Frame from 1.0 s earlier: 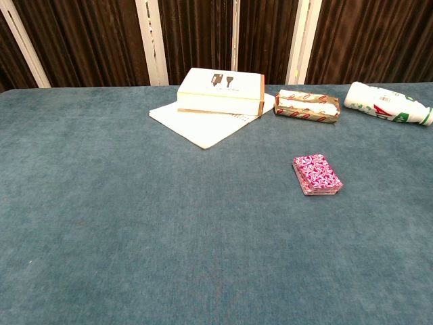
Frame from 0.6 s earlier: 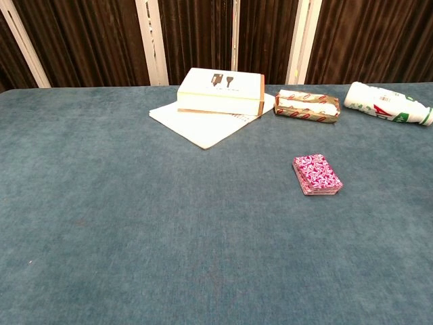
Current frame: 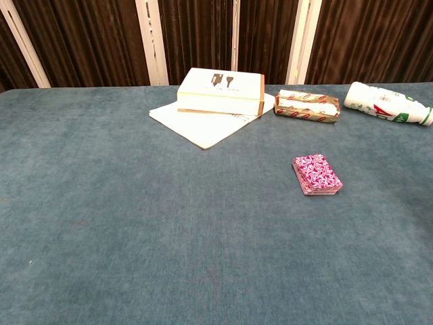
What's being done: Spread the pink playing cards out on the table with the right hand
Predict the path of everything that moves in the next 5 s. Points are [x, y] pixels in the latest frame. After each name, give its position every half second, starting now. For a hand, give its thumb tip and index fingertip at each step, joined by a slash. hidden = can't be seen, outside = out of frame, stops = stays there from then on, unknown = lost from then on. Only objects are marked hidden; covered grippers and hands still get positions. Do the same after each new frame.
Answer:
packet of pink playing cards: [318, 172] [318, 172] [318, 172] [318, 172] [318, 172] [318, 172] [318, 172] [314, 172] [324, 168] [362, 166] [370, 166]
robot hand: outside [402, 177]/[364, 103] [339, 185]/[311, 126] [321, 183]/[302, 139] [323, 186]/[308, 144] [325, 193]/[311, 151] [322, 195]/[309, 156] [314, 192]/[306, 157] [324, 187]/[316, 151] [364, 185]/[352, 148] [376, 186]/[358, 143]

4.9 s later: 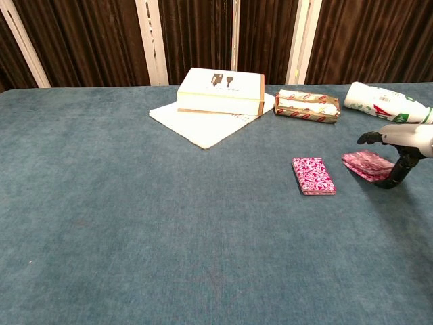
packet of pink playing cards: [314, 175] [314, 175] [314, 175] [314, 175] [315, 177] [315, 177] [319, 171] [353, 180] [394, 204] [409, 216] [405, 214]
robot hand: [376, 183]/[359, 142] [375, 192]/[356, 144] [341, 197]/[319, 144] [323, 203]/[302, 151] [319, 198]/[303, 159] [318, 197]/[304, 162] [323, 192]/[308, 154] [358, 203]/[338, 161] [402, 229]/[374, 182] [424, 239]/[391, 188] [432, 222]/[405, 178]

